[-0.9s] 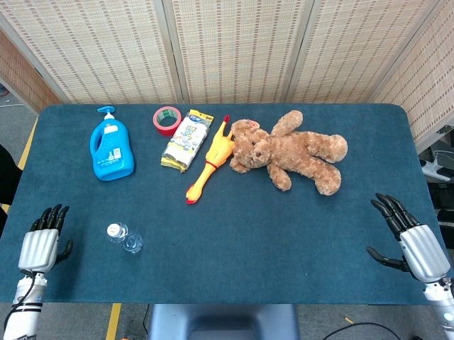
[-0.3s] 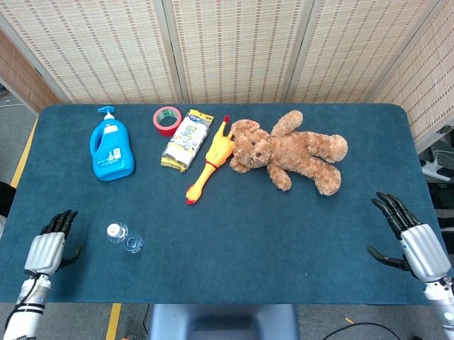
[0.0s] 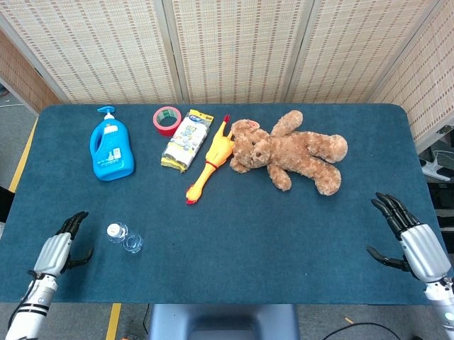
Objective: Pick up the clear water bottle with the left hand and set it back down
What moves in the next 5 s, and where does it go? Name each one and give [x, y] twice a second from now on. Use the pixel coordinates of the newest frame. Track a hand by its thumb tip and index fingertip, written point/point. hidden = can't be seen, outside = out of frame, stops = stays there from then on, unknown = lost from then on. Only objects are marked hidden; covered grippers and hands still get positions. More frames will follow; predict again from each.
clear water bottle: [126, 238] [126, 238] [139, 237] [135, 233] [124, 222] [115, 208] [112, 204] [108, 207] [116, 208] [114, 204] [102, 189]
left robot hand: [92, 249]/[88, 212] [123, 255]/[119, 220] [142, 248]/[135, 212] [140, 239]/[137, 213] [132, 224]/[130, 206] [123, 208]/[117, 192] [114, 201]/[117, 189] [117, 209]/[113, 190] [123, 208]/[119, 190] [118, 203]/[120, 190] [109, 188]/[105, 172]

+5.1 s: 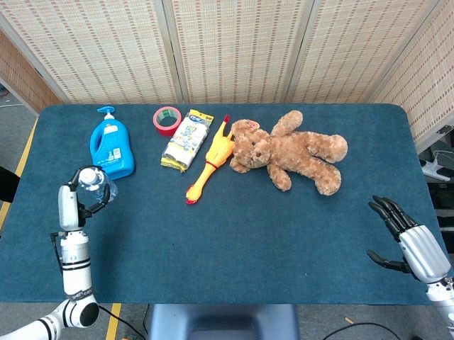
clear water bottle: [99, 186] [104, 191] [109, 199] [115, 208] [115, 210] [116, 212] [115, 212] [113, 212] [111, 211] stops
left robot hand: [107, 185]/[101, 168] [113, 191]/[108, 174] [118, 198]/[112, 181] [126, 208]/[118, 189] [127, 211]/[108, 183] [127, 214]/[110, 183] [126, 217]/[107, 183] [124, 216]/[103, 181] [117, 214]/[99, 177] [108, 213]/[92, 173] [102, 212]/[89, 171]

